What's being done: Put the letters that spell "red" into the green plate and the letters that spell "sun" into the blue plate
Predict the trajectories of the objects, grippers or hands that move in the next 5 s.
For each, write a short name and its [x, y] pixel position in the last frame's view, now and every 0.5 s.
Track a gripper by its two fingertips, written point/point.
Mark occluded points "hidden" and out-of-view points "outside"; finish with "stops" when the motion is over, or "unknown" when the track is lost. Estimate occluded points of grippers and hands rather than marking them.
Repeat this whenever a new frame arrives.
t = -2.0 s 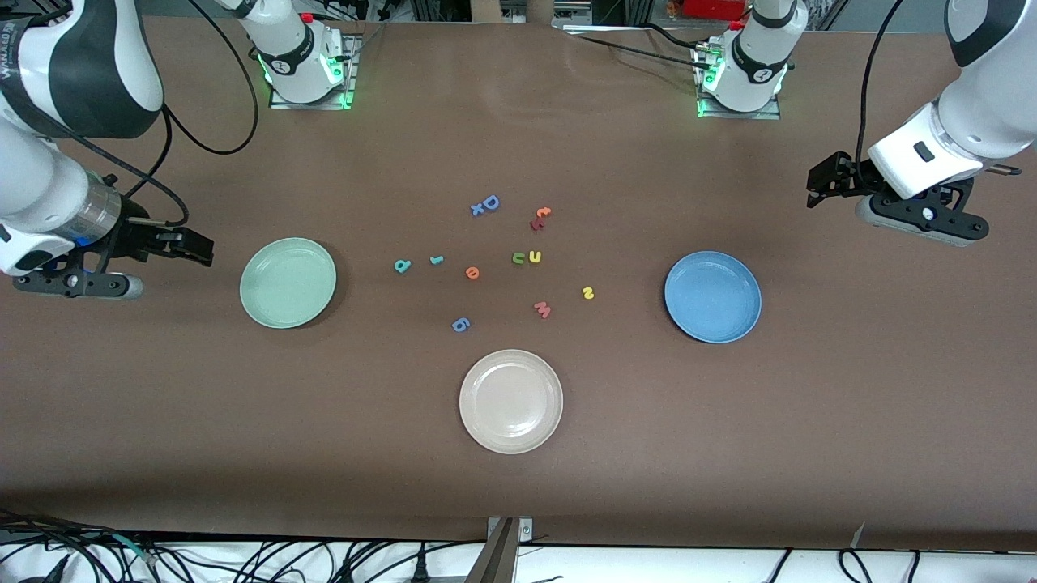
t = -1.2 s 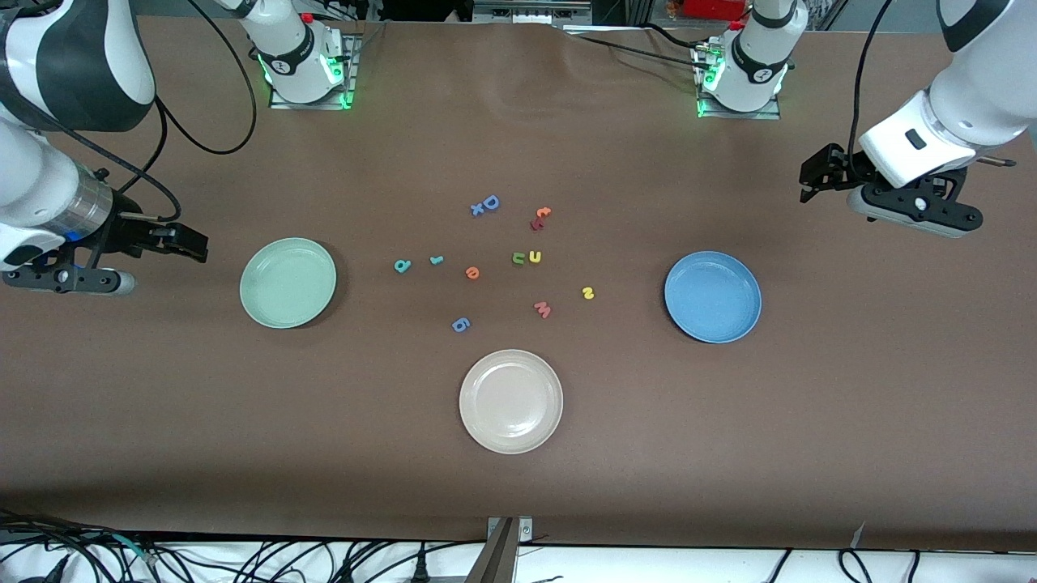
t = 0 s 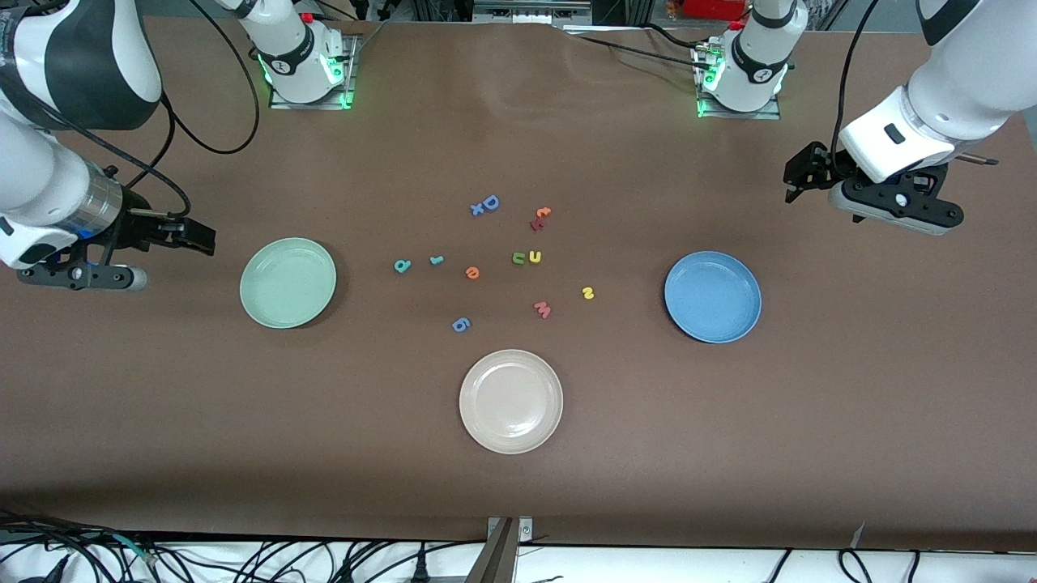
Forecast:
robot's left gripper: [790, 197]/[852, 215] [794, 197]/[856, 215] [796, 198]/[859, 215] [796, 198]/[859, 215] [796, 198]/[858, 215] [795, 198]/[857, 215] [794, 198]/[856, 215] [793, 199]/[855, 216] [786, 201]/[846, 219] [721, 232]/[773, 253] [626, 275]/[673, 292]
robot's right gripper: [151, 247]/[210, 250] [151, 246]/[210, 249] [151, 246]/[210, 249] [152, 245]/[211, 249] [152, 245]/[211, 249] [152, 245]/[211, 249] [152, 245]/[211, 249] [152, 245]/[211, 249] [152, 245]/[211, 248] [163, 244]/[221, 248] [189, 247]/[245, 251]

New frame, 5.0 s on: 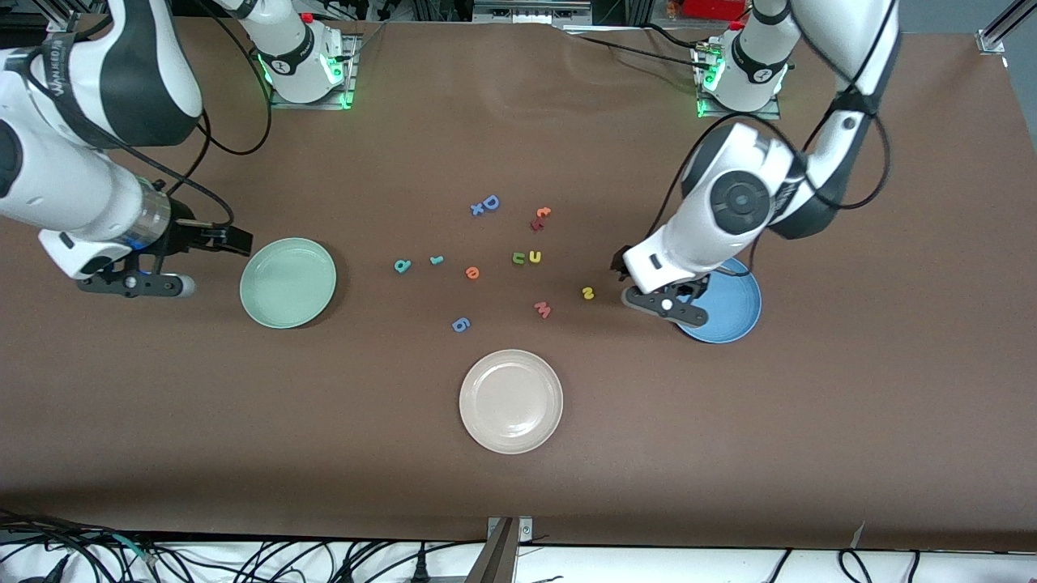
yellow letter s: [588, 293] hidden hidden hidden hidden hidden hidden hidden hidden hidden [690, 314]
robot's left gripper: [624, 276]/[670, 292] [580, 295]/[622, 302] [571, 300]/[611, 304] [566, 289]/[603, 292] [574, 290]/[594, 292] [595, 289]/[604, 289] [653, 301]/[663, 304] [684, 319]/[694, 323] [673, 316]/[701, 327] [645, 304]/[687, 319] [600, 286]/[643, 294]
robot's right gripper: [191, 247]/[247, 251] [280, 250]/[330, 258] [351, 250]/[394, 258] [380, 248]/[419, 254] [387, 251]/[422, 257] [387, 258]/[419, 262] [392, 259]/[416, 263] [393, 260]/[412, 263] [398, 262]/[406, 263] [399, 265]/[407, 266] [395, 272]/[409, 274]

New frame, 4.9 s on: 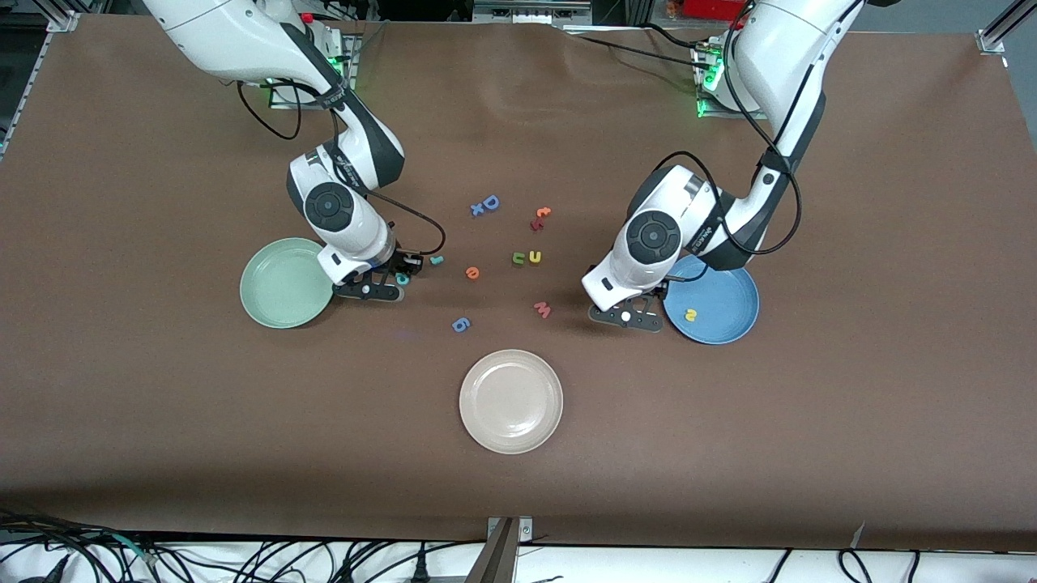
robot's left gripper: [601, 286]/[643, 294] [588, 279]/[630, 286] [549, 257]/[589, 265] [522, 241]/[559, 250] [525, 245]/[549, 251] [525, 249]/[547, 255] [531, 253]/[542, 255] [543, 258]/[554, 262] [610, 270]/[621, 275] [677, 291]/[688, 297] [690, 288]/[711, 301]
robot's right gripper: [396, 272]/[408, 273] [394, 275]/[410, 276] [395, 278]/[412, 279] [390, 278]/[414, 279] [393, 279]/[408, 279] [385, 278]/[400, 279] [308, 270]/[325, 272] [243, 270]/[259, 269] [259, 278]/[274, 276] [243, 277]/[284, 273] [314, 247]/[357, 253]

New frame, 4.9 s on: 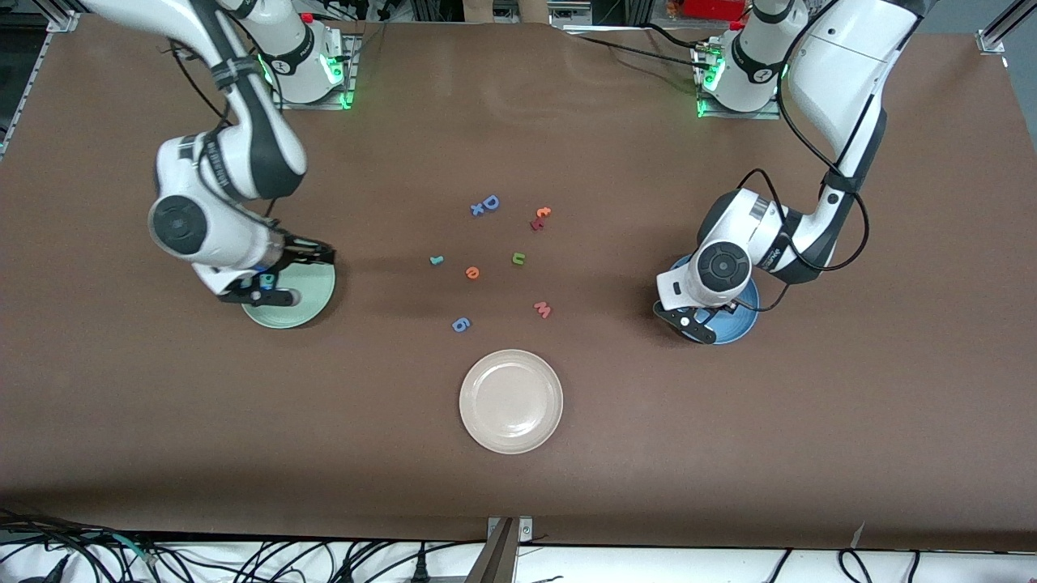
robot's left gripper: [692, 291]/[707, 300] [671, 280]/[709, 303] [663, 277]/[701, 299] [657, 274]/[696, 296] [649, 271]/[687, 291] [617, 260]/[654, 275] [591, 255]/[607, 259] [556, 259]/[573, 262] [534, 262]/[553, 265] [512, 247]/[531, 250] [510, 247]/[530, 250]
robot's right gripper: [284, 256]/[328, 260] [380, 238]/[420, 250] [412, 251]/[447, 265] [422, 252]/[455, 265] [416, 258]/[445, 268] [420, 259]/[442, 267] [424, 260]/[439, 266] stops

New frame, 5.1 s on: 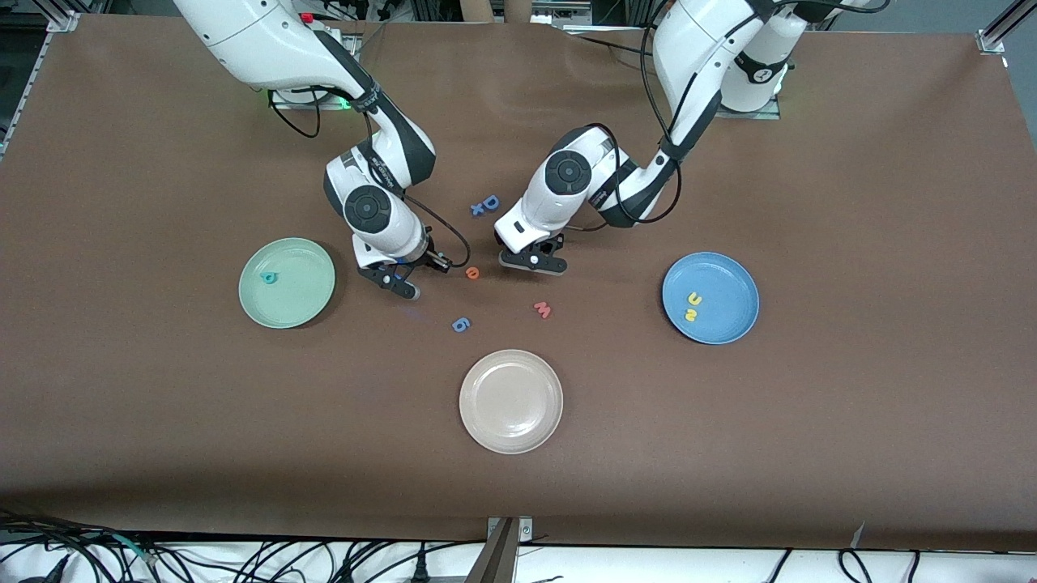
teal letter r: hidden hidden [379, 259] [315, 270] hidden hidden hidden [298, 277] stops
robot's left gripper: [509, 248]/[529, 252] [509, 254]/[528, 258] [513, 256]/[528, 259] [514, 256]/[527, 259] [530, 259]/[544, 261] [610, 279]/[625, 283] [695, 299]/[709, 305] [718, 302]/[732, 310] [705, 299]/[744, 322] [726, 279]/[775, 306] [803, 237]/[872, 261]
robot's right gripper: [430, 261]/[436, 265] [429, 261]/[436, 265] [378, 262]/[386, 266] [277, 282]/[286, 283] [291, 281]/[299, 281] [280, 281]/[305, 283] [329, 272]/[364, 282] [424, 264]/[455, 280] [453, 265]/[483, 279] [456, 267]/[483, 280] [466, 273]/[479, 279]

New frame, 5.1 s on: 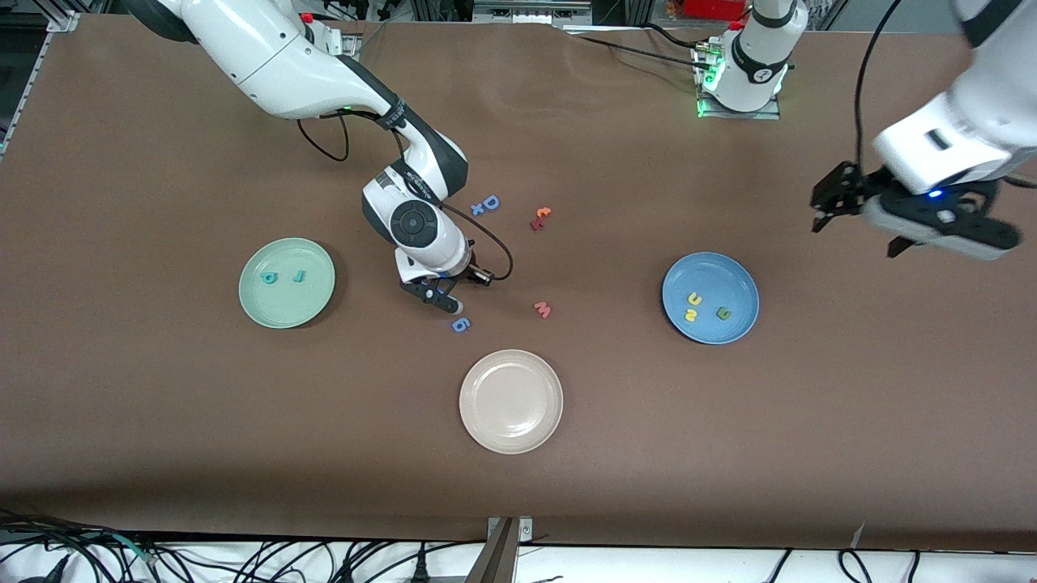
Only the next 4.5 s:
robot's left gripper: [818, 227]/[887, 250] [825, 210]/[890, 223] [833, 190]/[900, 202] [829, 188]/[896, 201] [850, 184]/[920, 197] [928, 183]/[997, 199] [888, 212]/[953, 220] [880, 208]/[947, 216] [865, 193]/[934, 203] [852, 195]/[919, 206]
robot's right gripper: [467, 273]/[478, 278] [466, 273]/[477, 278] [397, 278]/[409, 284] [310, 282]/[324, 286] [307, 276]/[320, 278] [267, 280]/[307, 287] [182, 239]/[238, 251] [169, 241]/[228, 252] [171, 247]/[226, 258] [164, 244]/[219, 254]

